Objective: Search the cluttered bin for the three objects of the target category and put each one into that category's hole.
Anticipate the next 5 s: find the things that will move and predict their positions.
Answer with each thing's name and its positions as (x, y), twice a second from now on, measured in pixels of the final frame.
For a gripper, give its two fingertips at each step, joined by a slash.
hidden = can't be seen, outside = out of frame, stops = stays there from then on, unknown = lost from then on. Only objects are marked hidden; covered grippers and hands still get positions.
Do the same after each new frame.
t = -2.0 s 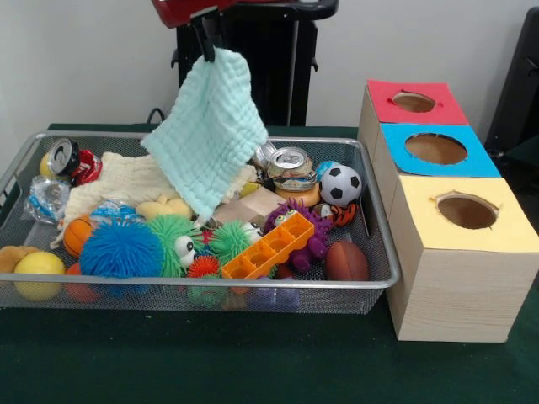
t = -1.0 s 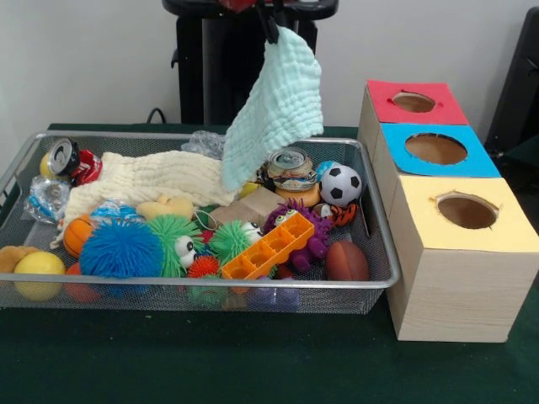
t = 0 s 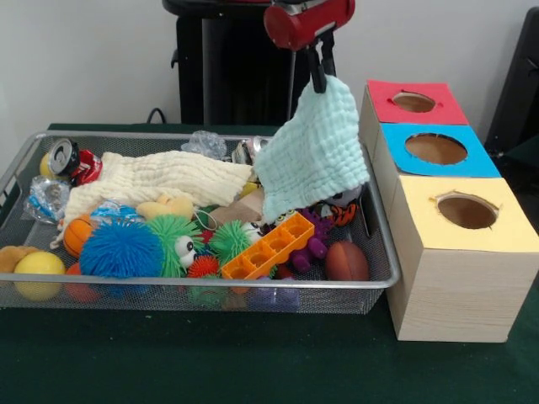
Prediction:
mint green cloth: (314, 152) (306, 158) (298, 191) stops
gripper: (326, 91)/(326, 91) (309, 101)/(303, 104) (299, 98)/(275, 109) (290, 101)/(266, 111) (252, 112)/(226, 120) (190, 126)/(162, 133) (163, 152)/(137, 159) (168, 184)/(144, 193) (161, 202)/(160, 202) (160, 202)/(160, 202) (155, 187)/(155, 187)

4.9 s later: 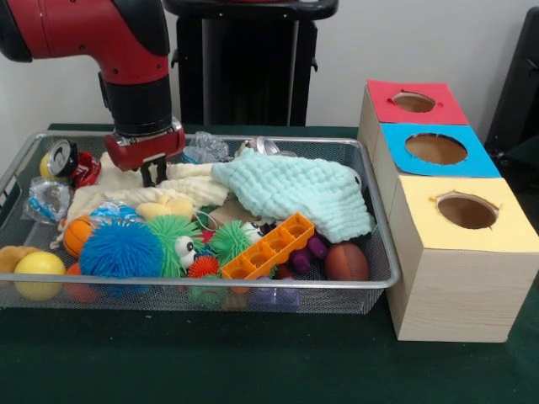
cream cloth: (152, 185) (153, 181) (161, 174) (178, 169) (194, 167) (192, 174) (189, 180) stops
gripper: (156, 197)/(156, 197) (158, 172)/(158, 172) (169, 156)/(169, 156) (191, 144)/(191, 144) (215, 142)/(215, 142) (231, 140)/(219, 144) (230, 138)/(207, 145) (197, 141)/(172, 148) (136, 145)/(107, 150) (101, 157)/(72, 162) (104, 165)/(74, 171)

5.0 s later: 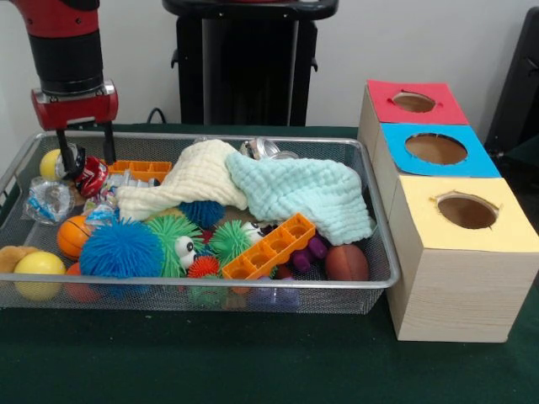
crushed red soda can: (82, 170) (82, 170) (82, 171) (81, 173) (84, 174) (84, 173) (83, 173) (82, 172) (81, 171) (80, 170) (77, 159)
gripper: (104, 165)/(75, 172) (111, 177)/(82, 184) (110, 193)/(80, 201) (105, 203)/(76, 211) (113, 207)/(85, 216) (126, 207)/(100, 216) (131, 214)/(106, 223) (131, 214)/(106, 224) (126, 204)/(108, 211) (115, 204)/(115, 204) (109, 200)/(109, 200)

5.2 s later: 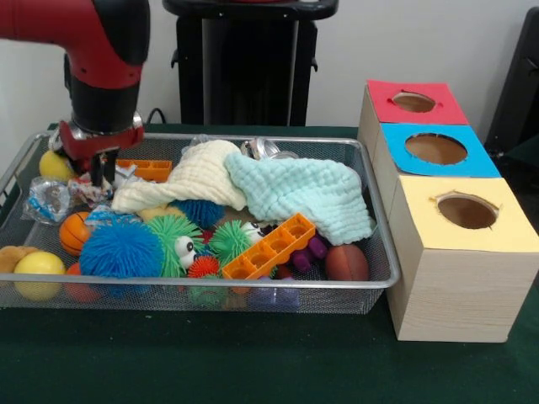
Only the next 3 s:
crushed red soda can: (75, 152) (87, 146) (87, 169) stops
crumpled colorful paper: (91, 189) (69, 130) (103, 103) (158, 97) (239, 94) (311, 94) (346, 94)
gripper: (100, 183)/(100, 183) (76, 121)/(76, 121) (111, 95)/(111, 95) (164, 84)/(164, 84) (263, 84)/(263, 84) (333, 82)/(333, 82) (362, 81)/(362, 81)

